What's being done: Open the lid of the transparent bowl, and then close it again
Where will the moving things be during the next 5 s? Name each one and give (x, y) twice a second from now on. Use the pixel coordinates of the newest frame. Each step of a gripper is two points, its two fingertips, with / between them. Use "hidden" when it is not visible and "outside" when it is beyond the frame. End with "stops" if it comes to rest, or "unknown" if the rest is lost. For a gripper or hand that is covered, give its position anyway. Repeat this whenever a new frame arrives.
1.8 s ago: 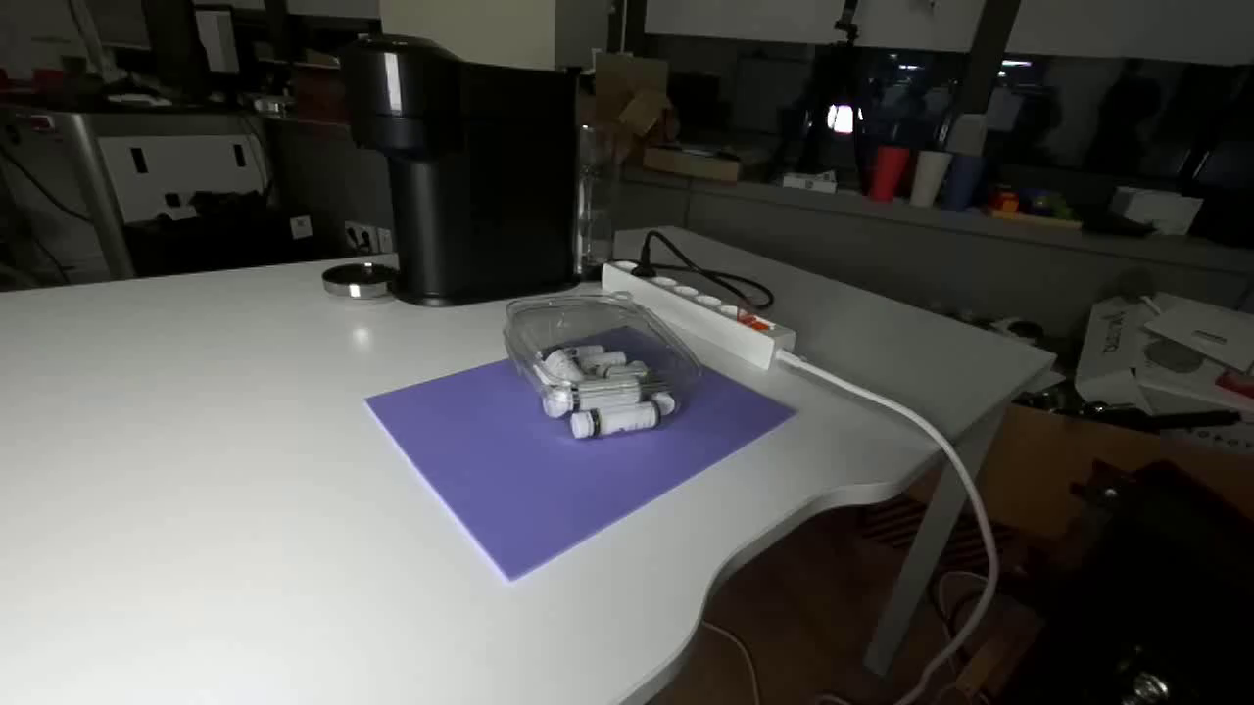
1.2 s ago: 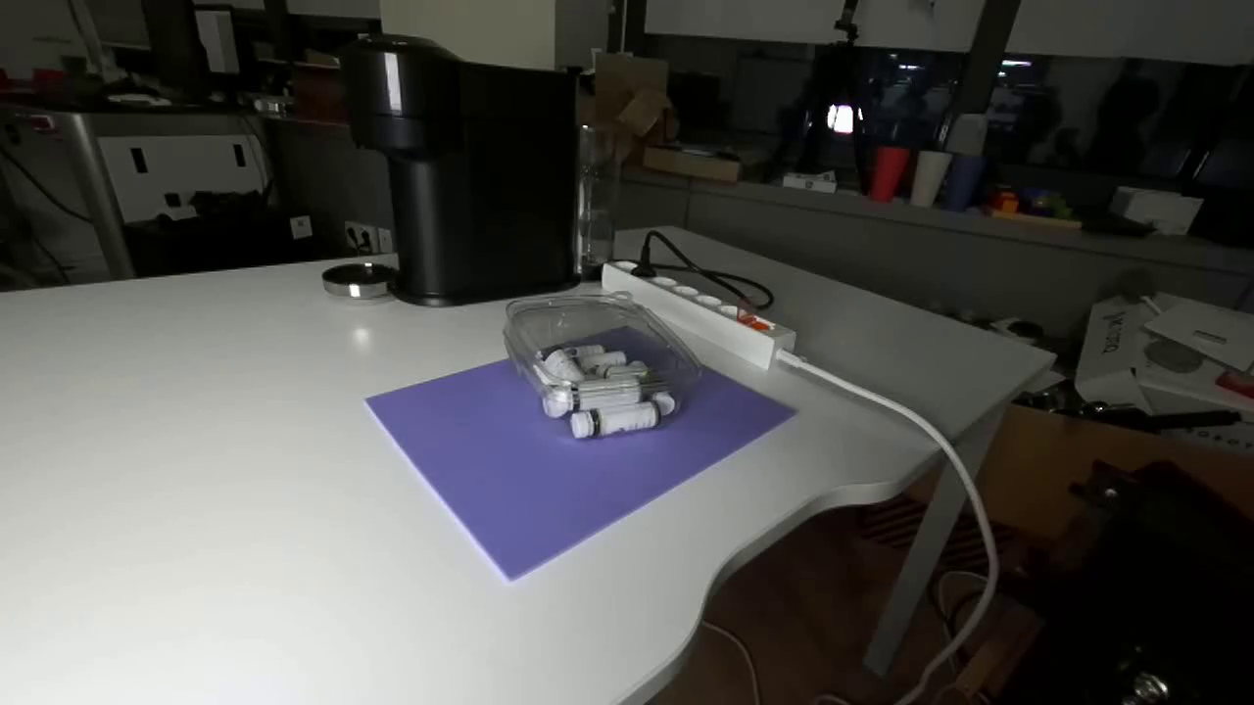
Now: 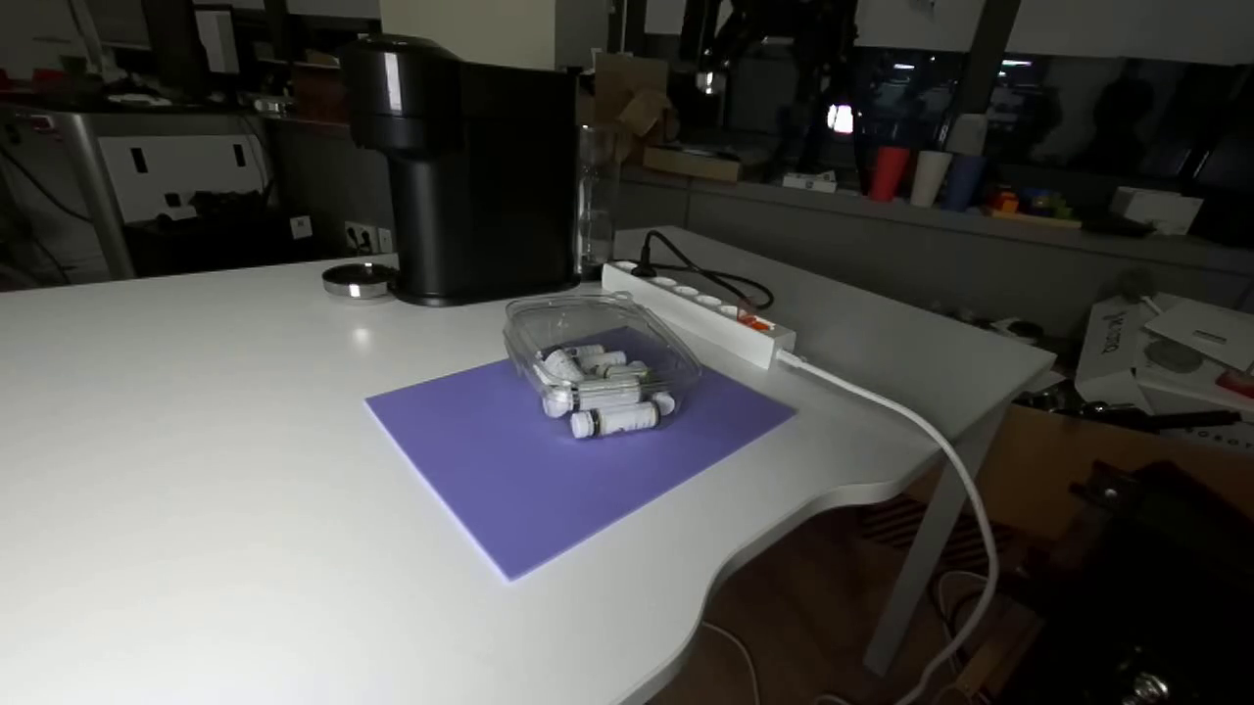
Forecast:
transparent hinged lid: (598, 339) (598, 339) (598, 339) (598, 339) (598, 339) (597, 339) (595, 337) (585, 328) (571, 305) (541, 279) (485, 279)
gripper: (793, 127)/(716, 130) (696, 170)/(637, 152) (700, 187)/(645, 182) (694, 248)/(642, 252) (665, 276)/(618, 277) (641, 292)/(598, 289) (637, 299)/(597, 294) (621, 298)/(583, 287) (591, 290)/(557, 271) (544, 251)/(511, 229) (467, 253)/(426, 232)

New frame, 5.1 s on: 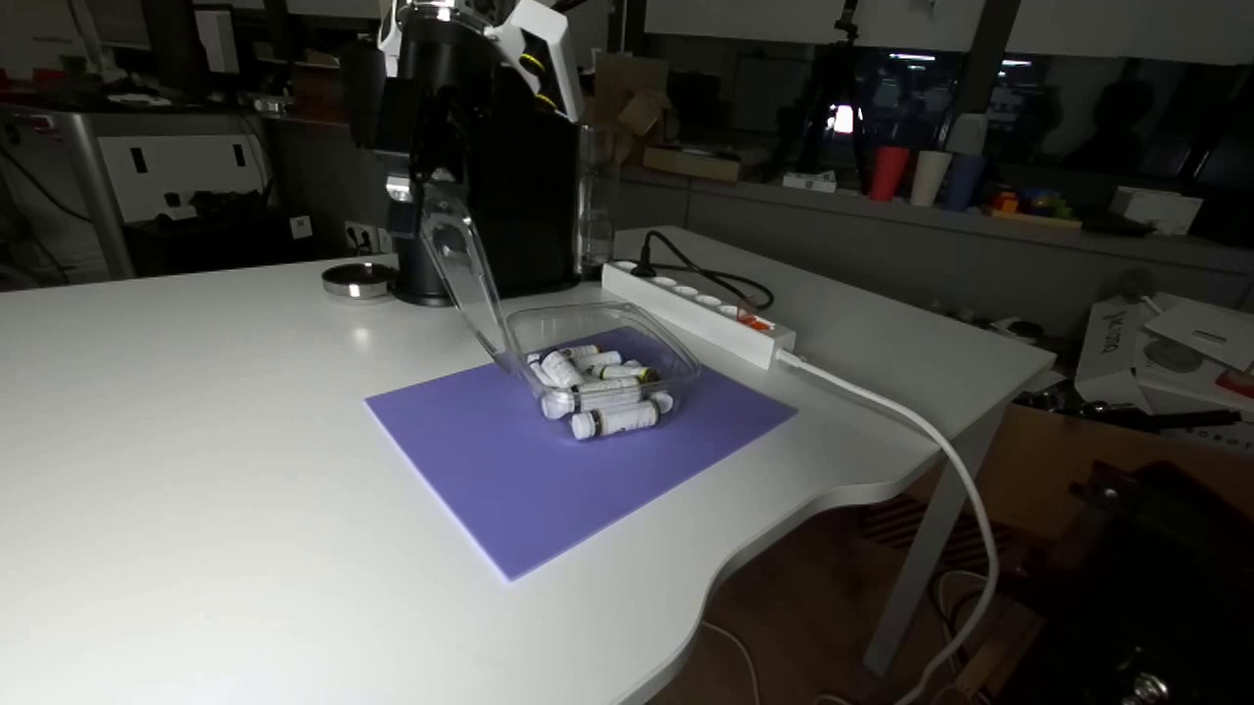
transparent hinged lid: (468, 282) (419, 293) (392, 441) stops
gripper: (448, 258)/(406, 240) (379, 293)/(332, 290) (303, 288)/(227, 312) (342, 286)/(250, 314) (395, 254)/(278, 275) (475, 235)/(355, 254) (563, 248)/(468, 281) (577, 301)/(525, 363) (576, 305)/(524, 368) (564, 307)/(521, 375) (483, 343)/(478, 424)

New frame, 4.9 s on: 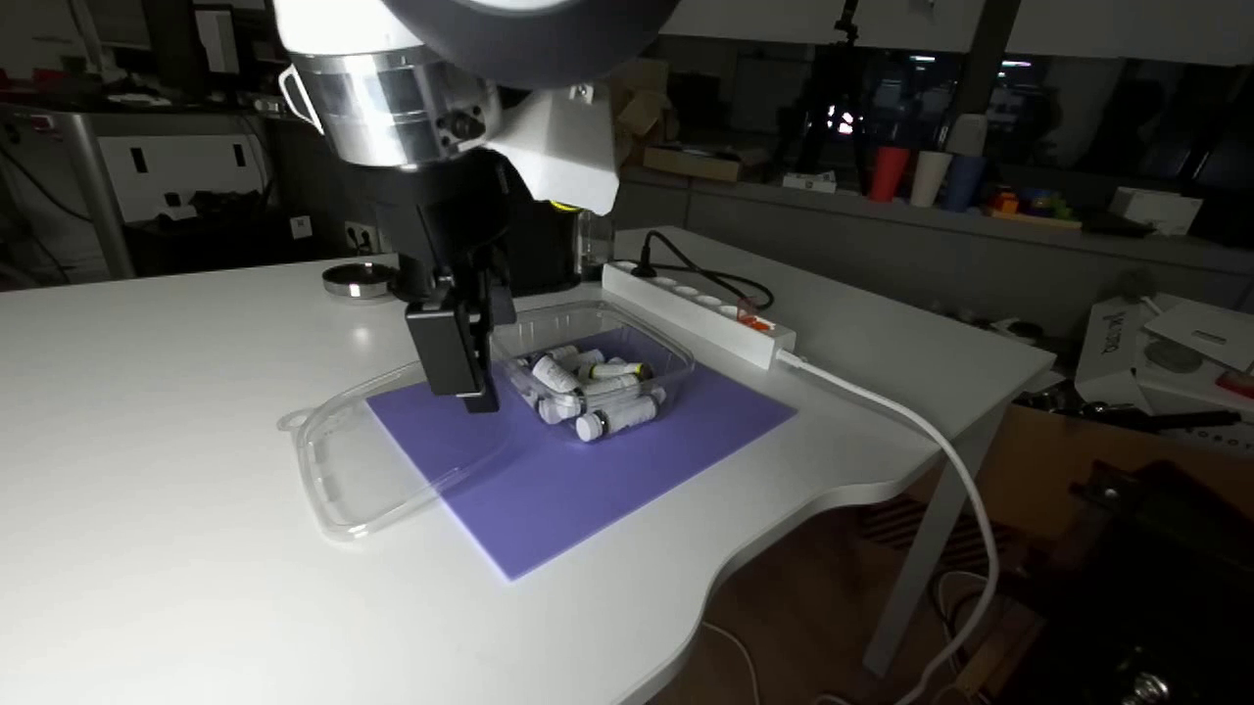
transparent hinged lid: (396, 443) (396, 443) (396, 443) (396, 443) (396, 443) (396, 443) (393, 435) (383, 400) (382, 348) (396, 310) (432, 280)
gripper: (503, 323)/(488, 402) (472, 365)/(475, 447) (422, 372)/(462, 456) (394, 377)/(456, 461) (397, 409)/(460, 497) (397, 406)/(456, 493) (381, 406)/(441, 494) (354, 361)/(414, 450) (378, 292)/(422, 388) (365, 236)/(396, 344) (446, 212)/(450, 322)

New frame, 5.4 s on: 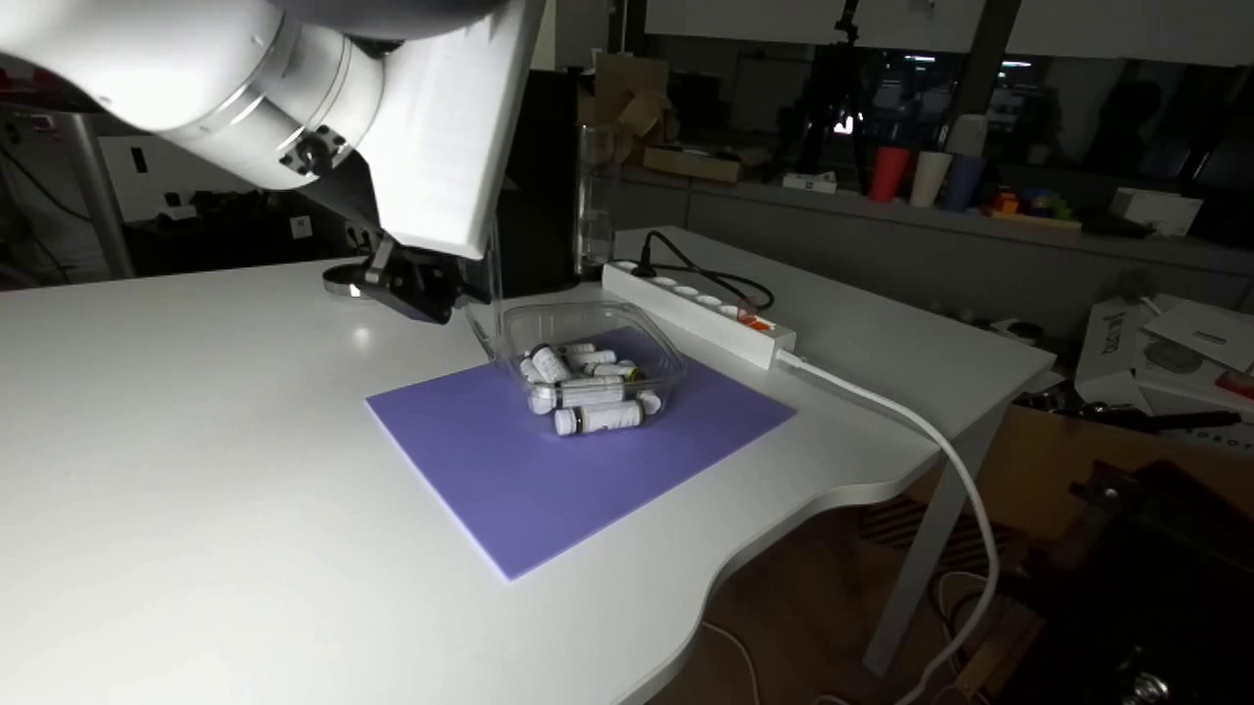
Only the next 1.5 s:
transparent hinged lid: (478, 268) (522, 270) (555, 305) (584, 339)
gripper: (506, 189)/(479, 294) (570, 120)/(538, 222) (662, 171)/(603, 249) (688, 237)/(611, 280)

